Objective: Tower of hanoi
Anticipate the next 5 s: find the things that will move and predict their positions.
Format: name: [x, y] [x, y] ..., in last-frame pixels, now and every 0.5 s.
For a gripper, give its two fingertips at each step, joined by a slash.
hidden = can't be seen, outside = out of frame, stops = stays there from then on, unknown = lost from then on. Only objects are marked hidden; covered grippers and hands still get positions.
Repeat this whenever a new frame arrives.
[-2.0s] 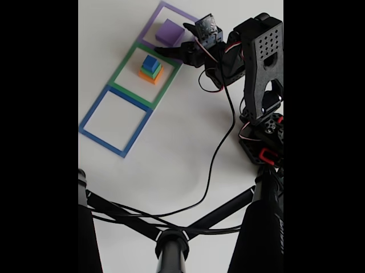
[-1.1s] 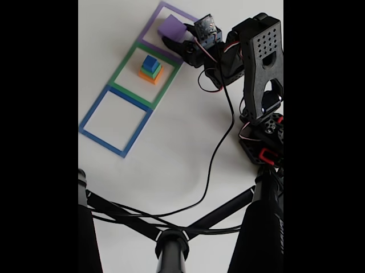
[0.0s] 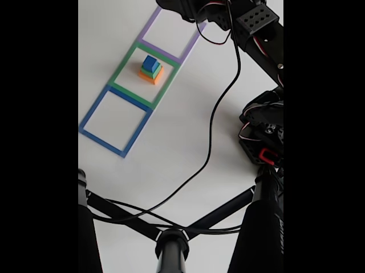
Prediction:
purple cube: hidden [165, 7] [154, 45] [119, 90] [116, 108] [116, 114] [117, 116] [118, 118] stops
black robot gripper: [175, 0]/[156, 0] [184, 3]/[165, 12] [169, 25]/[150, 64] [126, 71]/[118, 106] [122, 93]/[116, 123] [122, 100]/[116, 128] [122, 103]/[117, 129] [122, 105]/[118, 131] [122, 106]/[118, 133] [119, 105]/[116, 135] [112, 98]/[109, 137]

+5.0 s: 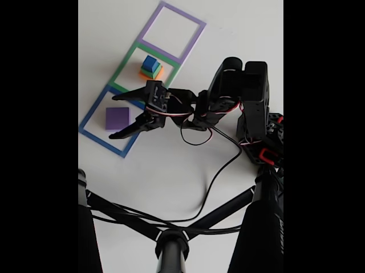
black robot gripper: [112, 98]/[109, 137] [148, 75]/[144, 101] [184, 53]/[179, 65] [193, 44]/[181, 63] [181, 43]/[160, 75] [173, 45]/[151, 76] [166, 47]/[145, 78] [160, 50]/[141, 78] [154, 50]/[138, 73] [151, 54]/[139, 71] [151, 55]/[142, 67]

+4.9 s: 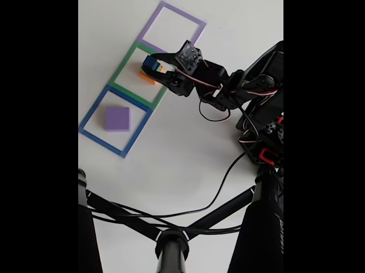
small blue cube: [151, 64] [151, 64] [157, 63] [163, 63] [157, 72] [133, 93] [119, 108] [119, 112] [115, 113] stops
black robot gripper: [151, 55]/[142, 67] [151, 56]/[143, 68] [156, 55]/[149, 70] [161, 55]/[155, 72] [155, 63]/[150, 82] [131, 85]/[127, 102] [116, 101]/[113, 116] [116, 105]/[113, 118] [114, 106]/[111, 119] [114, 107]/[112, 122] [115, 108]/[111, 134]

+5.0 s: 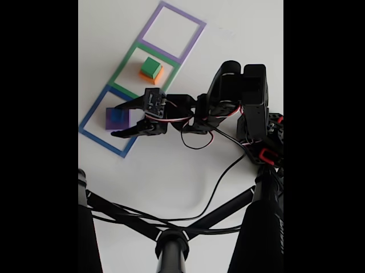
black robot gripper: [115, 108]/[111, 134] [108, 92]/[104, 117] [138, 64]/[137, 72] [188, 31]/[184, 38] [182, 31]/[165, 52] [170, 44]/[148, 75] [168, 48]/[147, 78] [160, 53]/[142, 83] [156, 54]/[138, 82] [155, 56]/[139, 81] [154, 57]/[141, 75]

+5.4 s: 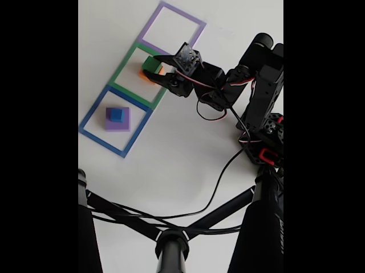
green cube: [152, 66] [144, 61] [156, 31] [195, 11] [210, 6] [196, 17] [181, 28] [177, 29] stops
black robot gripper: [153, 57]/[143, 71] [145, 51]/[135, 67] [161, 20]/[147, 39] [199, 0]/[184, 17] [214, 2]/[200, 6] [200, 12]/[186, 19] [186, 22]/[172, 31] [182, 22]/[168, 31] [181, 23]/[167, 32] [180, 24]/[161, 37] [183, 20]/[163, 35]

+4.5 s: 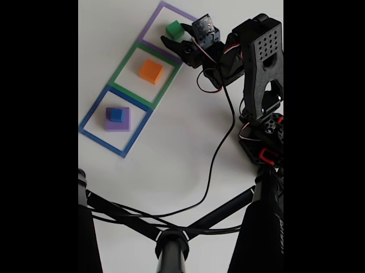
black robot gripper: [180, 24]/[161, 37] [183, 20]/[163, 35] [186, 21]/[180, 28] [191, 47]/[188, 54] [179, 75]/[177, 84] [149, 91]/[146, 122] [134, 96]/[131, 131] [124, 98]/[120, 133] [117, 100]/[113, 134] [114, 107]/[112, 140] [112, 106]/[109, 126]

